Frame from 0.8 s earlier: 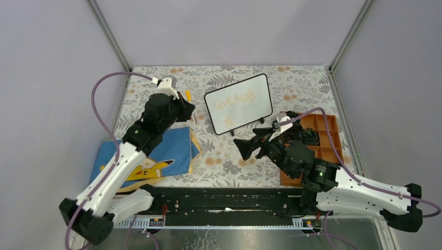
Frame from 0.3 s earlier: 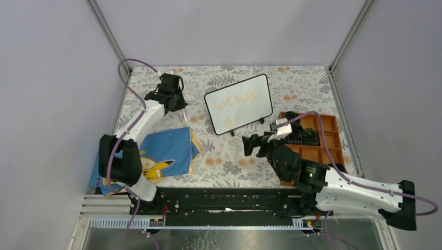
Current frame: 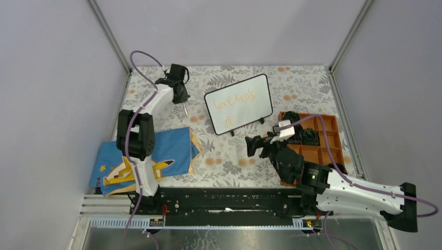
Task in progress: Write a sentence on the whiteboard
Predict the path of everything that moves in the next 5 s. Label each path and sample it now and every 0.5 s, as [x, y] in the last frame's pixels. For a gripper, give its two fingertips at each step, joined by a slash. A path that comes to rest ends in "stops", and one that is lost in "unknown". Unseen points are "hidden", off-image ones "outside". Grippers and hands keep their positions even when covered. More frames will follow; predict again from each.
robot's left gripper: [181, 100]/[181, 100] [179, 107]/[179, 107] [179, 108]/[180, 107] [178, 110]/[181, 109] [176, 110]/[182, 108] [175, 106]/[183, 103] [176, 103]/[187, 99] [180, 102]/[194, 98] [181, 100]/[197, 98] [190, 112]/[205, 113] [197, 117]/[216, 117]
robot's right gripper: [246, 136]/[267, 132] [246, 136]/[267, 130] [252, 130]/[274, 126] [256, 129]/[278, 125] [256, 129]/[279, 125] [255, 130]/[277, 126] [253, 132]/[275, 127] [247, 134]/[269, 128] [242, 132]/[264, 126] [243, 131]/[265, 125] [250, 116]/[274, 116]

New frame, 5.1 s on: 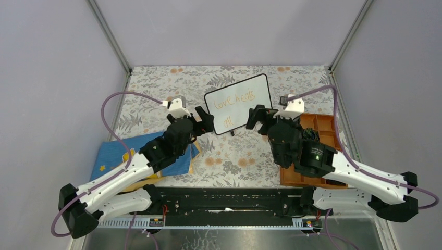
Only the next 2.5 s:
robot's left gripper: [195, 120]/[213, 116] [186, 99]/[209, 97] [176, 81]/[200, 81] [148, 68]/[173, 66] [168, 74]/[193, 71] [169, 73]/[194, 71]
robot's right gripper: [251, 109]/[275, 111] [241, 90]/[267, 88] [240, 83]/[269, 79] [289, 55]/[321, 59] [273, 68]/[301, 70] [281, 69]/[305, 75]

